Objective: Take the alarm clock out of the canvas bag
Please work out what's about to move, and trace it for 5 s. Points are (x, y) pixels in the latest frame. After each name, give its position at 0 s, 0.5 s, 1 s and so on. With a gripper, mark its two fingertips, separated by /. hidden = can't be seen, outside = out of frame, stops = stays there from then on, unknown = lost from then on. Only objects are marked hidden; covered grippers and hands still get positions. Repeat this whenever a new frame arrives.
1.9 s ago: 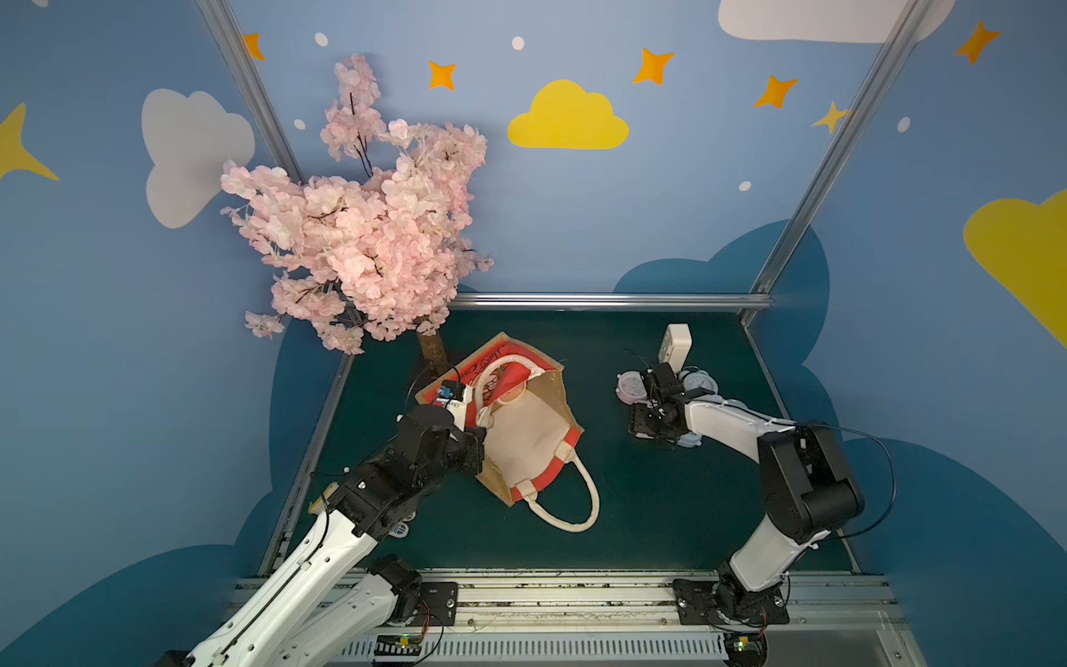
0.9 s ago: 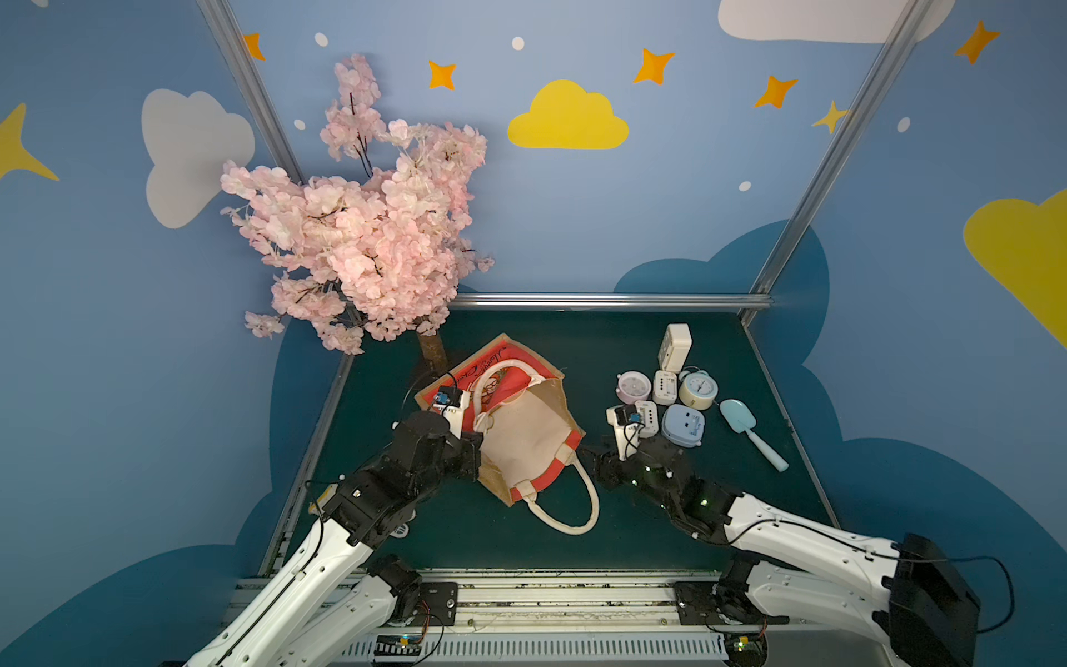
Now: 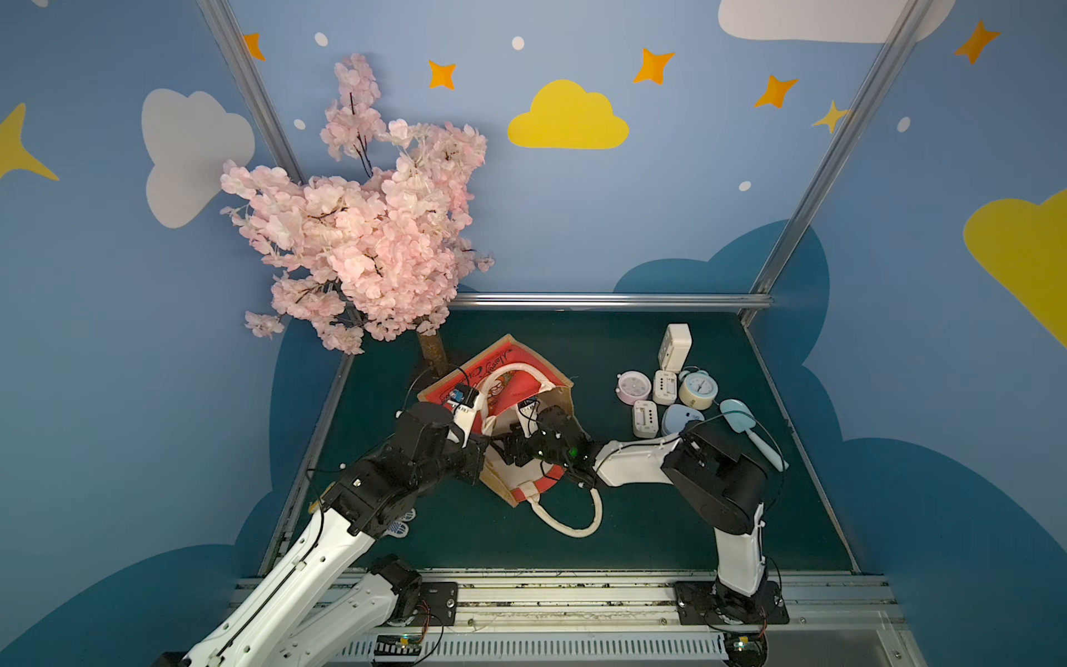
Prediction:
robot's right gripper: (489, 440)/(508, 428) (492, 423)/(506, 415) (488, 426)/(499, 420) (492, 424)/(501, 419) (488, 417)/(495, 415) (496, 418)/(496, 418) (508, 425)/(508, 425) (513, 435)/(513, 435) (502, 441)/(504, 441) stops

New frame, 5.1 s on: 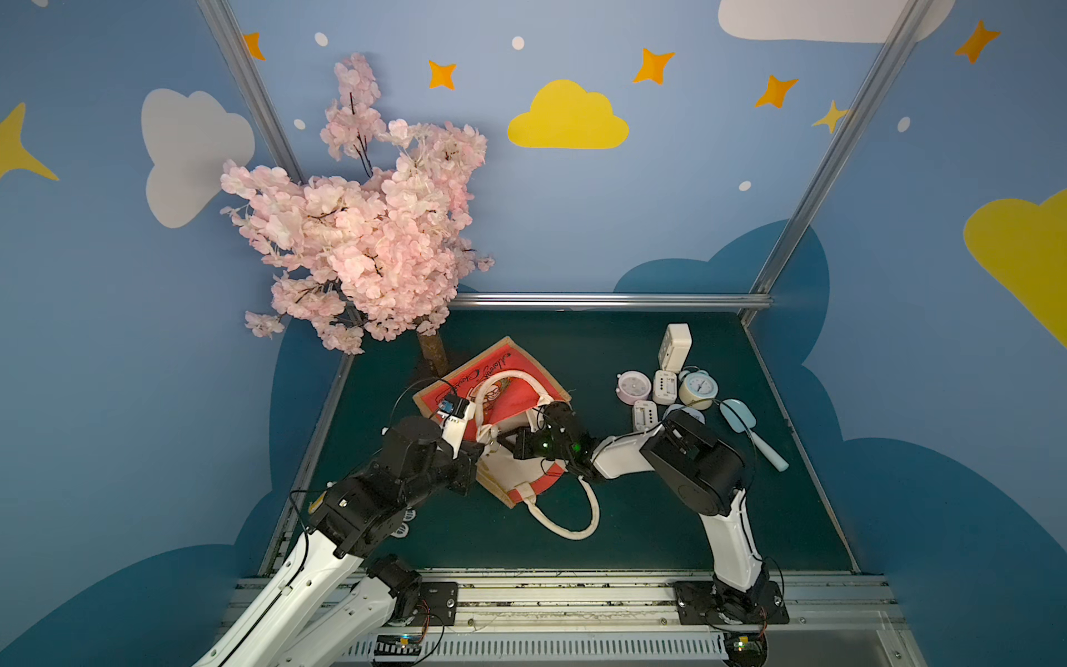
white twin-bell alarm clock: hidden hidden (490, 441) (502, 446) (509, 450) (534, 443) (576, 421) (618, 399) (622, 399) (614, 403) (598, 407)
robot's left gripper: (481, 447)/(483, 448) (480, 447)/(482, 448) (480, 443)/(482, 444) (479, 434)/(480, 435) (481, 427)/(482, 427) stops
robot's right gripper: (498, 440)/(498, 440) (497, 437)/(497, 437) (508, 441)/(508, 441) (521, 448)/(521, 448) (527, 454)/(527, 454) (550, 448)/(550, 448) (596, 431)/(596, 431) (643, 407)/(643, 407) (643, 401)/(643, 401) (624, 403)/(624, 403) (614, 402)/(614, 402)

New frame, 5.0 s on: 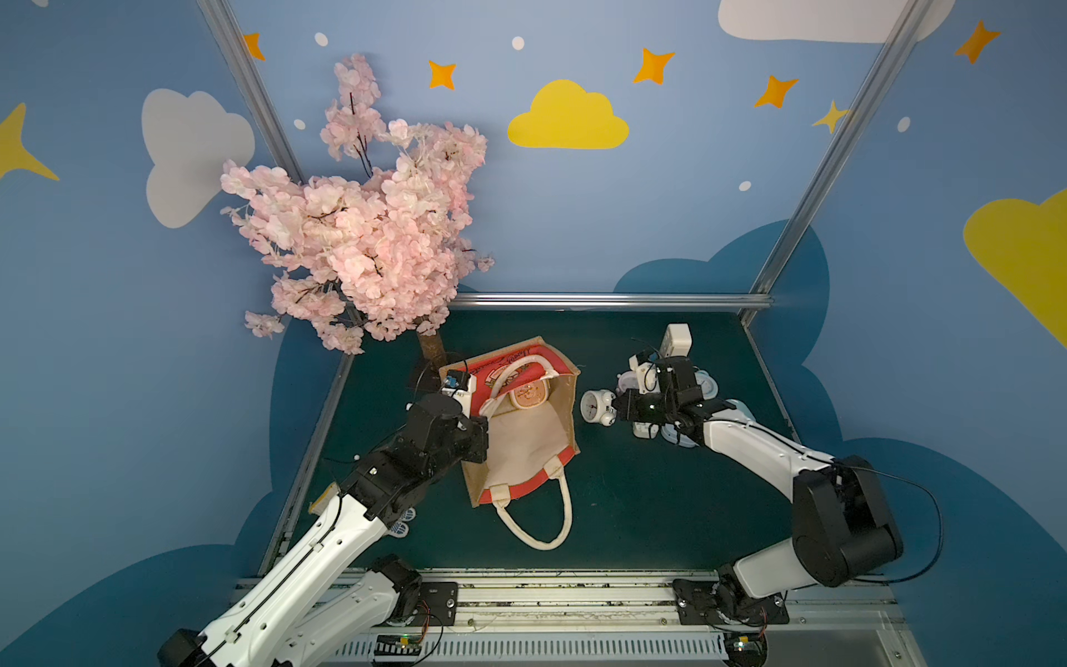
robot's left gripper: (484, 420)/(485, 421) (484, 420)/(485, 420) (484, 421)/(485, 421) (483, 421)/(485, 421) (484, 421)/(485, 421) (484, 421)/(485, 421) (487, 421)/(488, 421) (494, 420)/(495, 420) (500, 421)/(501, 421) stops
robot's right gripper: (614, 402)/(614, 402) (619, 397)/(620, 397) (615, 401)/(615, 401) (624, 406)/(624, 406) (624, 416)/(633, 420) (625, 405)/(638, 410) (611, 420)/(628, 420) (573, 444)/(592, 437) (538, 451)/(558, 440) (527, 436)/(547, 428) (512, 412)/(541, 406)

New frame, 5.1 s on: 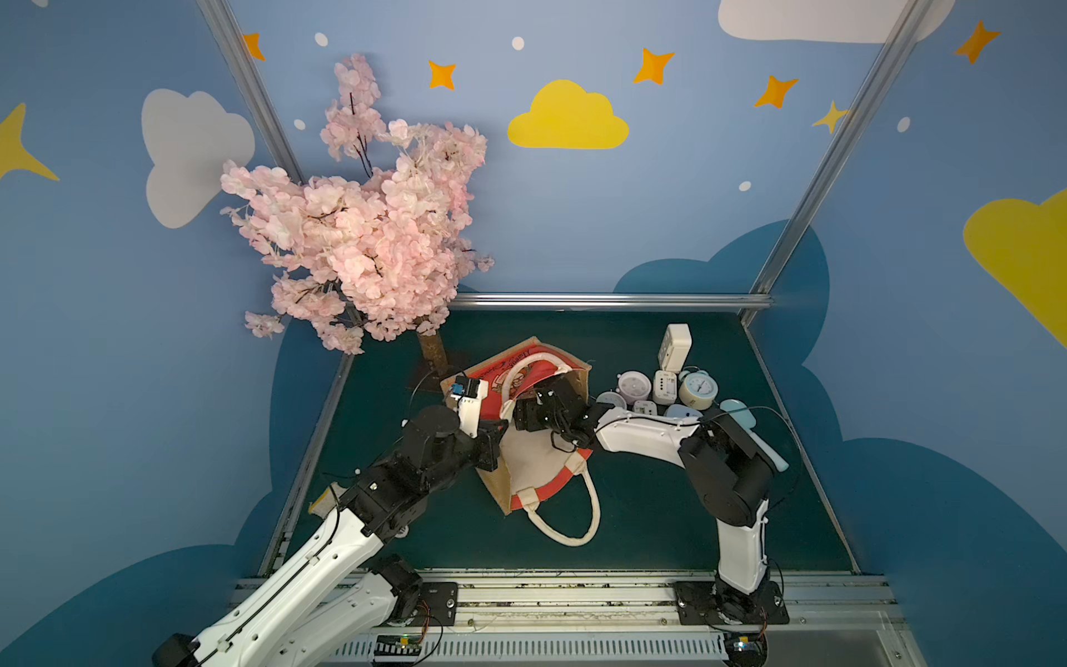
robot's left gripper: (507, 424)/(508, 424) (510, 426)/(512, 426) (514, 425)/(515, 426) (518, 427)/(520, 428) (518, 428)/(519, 429) (513, 431)/(515, 431) (512, 435)/(513, 435) (504, 441)/(505, 441) (497, 443)/(499, 443) (499, 444)/(501, 445) (505, 431)/(507, 432)
robot's right gripper: (512, 408)/(542, 403) (514, 396)/(544, 391) (526, 398)/(552, 397) (516, 391)/(539, 394) (511, 392)/(532, 393) (506, 396)/(524, 390) (502, 405)/(514, 401) (498, 437)/(508, 431) (507, 426)/(526, 421) (501, 406)/(519, 400) (492, 424)/(509, 413)

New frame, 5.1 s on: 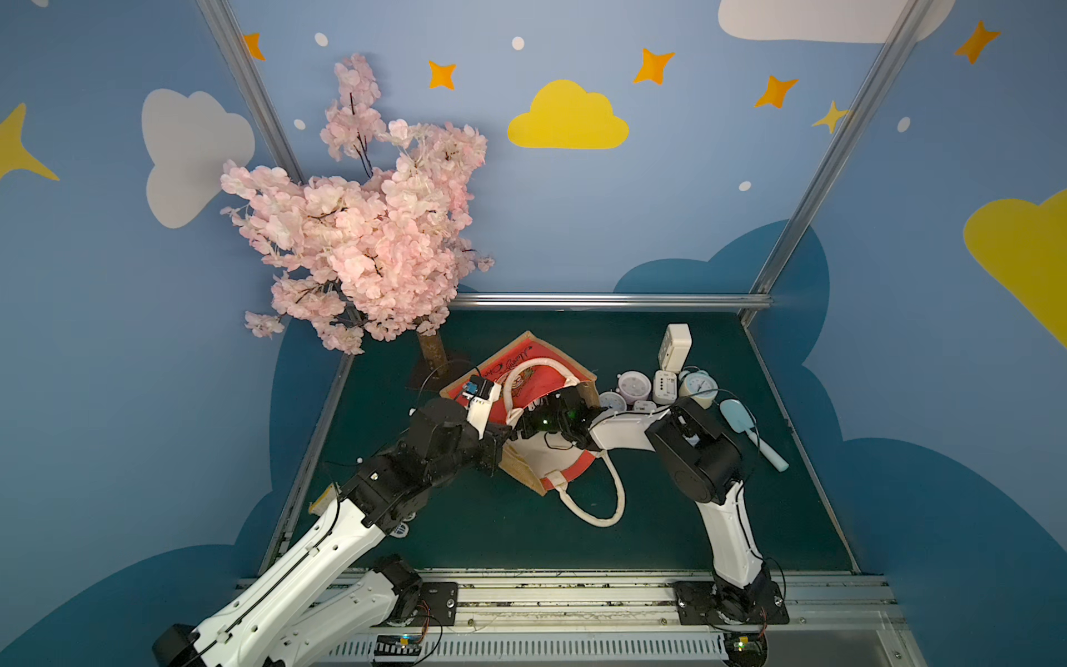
robot's left gripper: (509, 429)/(511, 430) (517, 433)/(518, 434) (514, 432)/(515, 433) (497, 435)/(499, 436) (490, 439)/(492, 440) (497, 440)/(500, 441) (512, 419)/(515, 421) (511, 418)/(512, 419) (469, 421)/(483, 422) (453, 429)/(467, 427) (489, 432)/(508, 439)
robot's right gripper: (492, 423)/(510, 412) (495, 406)/(511, 397) (495, 424)/(505, 416) (496, 432)/(505, 423) (497, 429)/(512, 420) (486, 408)/(502, 400) (466, 416)/(483, 408) (473, 426)/(481, 423) (485, 421)/(487, 420) (513, 442)/(513, 442) (528, 452)/(548, 450)

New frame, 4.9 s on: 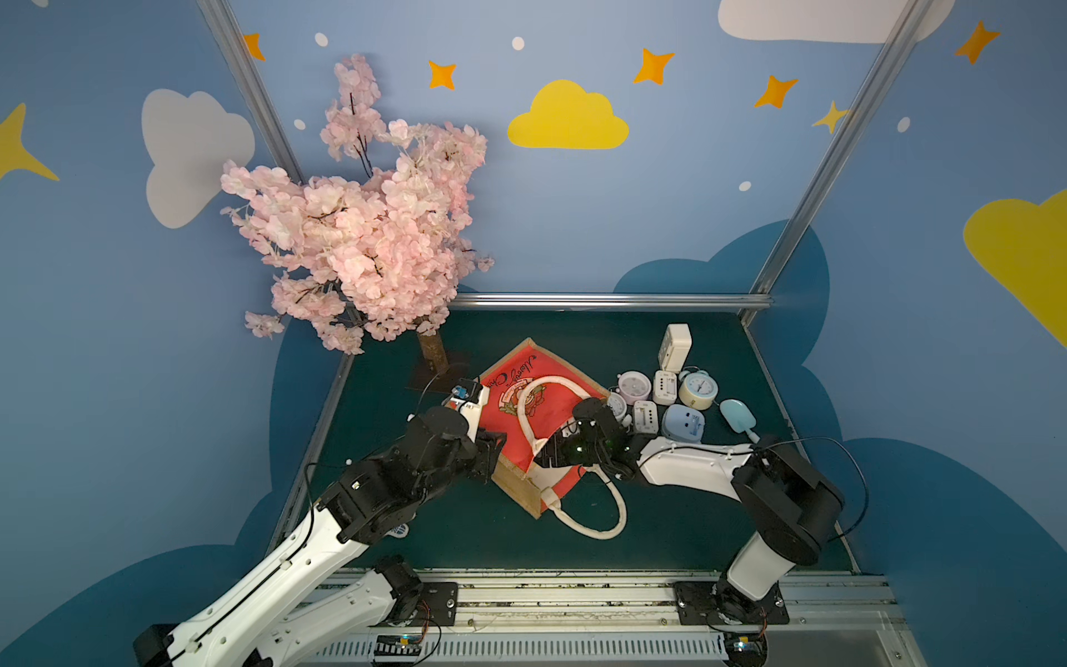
red and tan canvas bag: (532, 425) (533, 424) (526, 419) (523, 417) (519, 413) (508, 415) (494, 415) (488, 415) stops
round yellow-orange alarm clock: hidden hidden hidden hidden hidden hidden hidden hidden (527, 449) (590, 450) (612, 460)
robot's left gripper: (486, 431)/(504, 437) (514, 443)/(535, 453) (538, 443)/(560, 455) (542, 446)/(562, 458) (539, 450)/(539, 450) (523, 450)/(523, 450) (524, 446)/(524, 447) (514, 446)/(514, 446) (505, 442)/(505, 442) (499, 436)/(499, 436) (495, 434)/(510, 439)
robot's right gripper: (523, 450)/(541, 448) (540, 444)/(561, 448) (529, 437)/(546, 443) (528, 438)/(544, 444) (528, 437)/(545, 445) (515, 436)/(533, 445) (502, 436)/(514, 444) (506, 441)/(513, 445) (532, 442)/(540, 446) (607, 442)/(616, 447) (623, 454)/(647, 466)

